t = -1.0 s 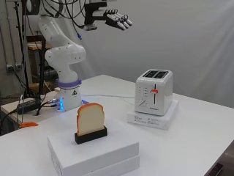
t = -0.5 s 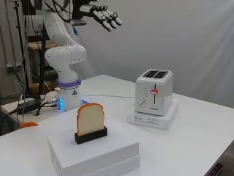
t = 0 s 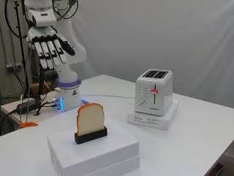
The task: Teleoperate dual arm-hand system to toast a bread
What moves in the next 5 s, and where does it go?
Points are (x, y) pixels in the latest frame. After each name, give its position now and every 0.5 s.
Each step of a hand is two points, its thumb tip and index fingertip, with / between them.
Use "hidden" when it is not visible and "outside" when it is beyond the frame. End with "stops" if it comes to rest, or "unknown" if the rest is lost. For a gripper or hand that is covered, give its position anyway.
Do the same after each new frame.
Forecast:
slice of bread: (91, 121) (91, 121) (91, 121) (91, 121) (90, 120) (90, 120) (109, 87) (139, 59) (160, 55) (164, 62) (165, 70)
black bread holder: (91, 135) (91, 135) (91, 135) (91, 135) (91, 135) (91, 135) (95, 134) (97, 133) stops
large flat white box: (92, 146) (92, 146) (92, 146) (92, 146) (92, 146) (92, 146) (96, 145) (99, 145) stops
five-fingered robot hand: (73, 54)/(65, 62) (102, 77)/(111, 84) (95, 106)/(98, 114) (94, 107)/(97, 115) (93, 107)/(95, 116) (91, 108)/(94, 118) (107, 78)/(111, 81) (137, 50)/(142, 48) (161, 52)/(172, 49) (165, 58)/(177, 57) (169, 59)/(180, 60)

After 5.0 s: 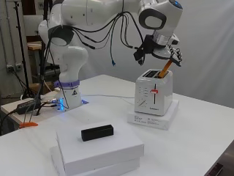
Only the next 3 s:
slice of bread: (165, 70) (163, 71) (160, 74) (160, 75) (160, 76) (158, 82) (158, 83)
red toaster lever: (154, 91) (154, 91) (154, 91) hidden hidden hidden (149, 100)
five-fingered robot hand: (169, 59)/(180, 60) (165, 58)/(178, 62) (160, 60)/(171, 64) (159, 75)/(172, 82) (158, 90)/(173, 100) (153, 100)/(166, 114) (157, 49)/(170, 53)

